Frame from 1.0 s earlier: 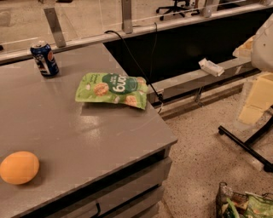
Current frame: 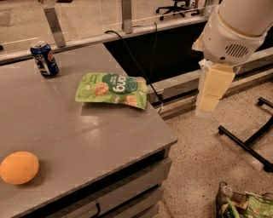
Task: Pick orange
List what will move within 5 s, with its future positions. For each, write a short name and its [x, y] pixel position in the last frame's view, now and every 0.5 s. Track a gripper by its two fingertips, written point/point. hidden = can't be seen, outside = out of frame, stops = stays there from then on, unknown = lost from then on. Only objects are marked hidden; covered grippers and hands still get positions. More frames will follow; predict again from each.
robot gripper: [202, 115]/[193, 48] [187, 112]/[175, 45] [172, 109]/[157, 43] [137, 114]/[117, 46] [106, 129]/[78, 58] [87, 146]/[54, 75] [79, 151]/[44, 81] [70, 158]/[34, 98] [60, 165]/[23, 115] [54, 172]/[15, 125] [44, 179]/[7, 138]

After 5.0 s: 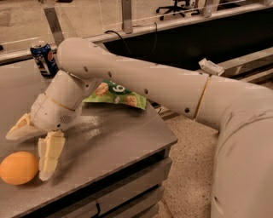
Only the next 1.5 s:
orange: [19, 168] [15, 166] [15, 162] [16, 157]
robot gripper: [44, 179]/[7, 138] [28, 179]/[4, 156] [28, 175]/[3, 151] [28, 170]/[3, 146]

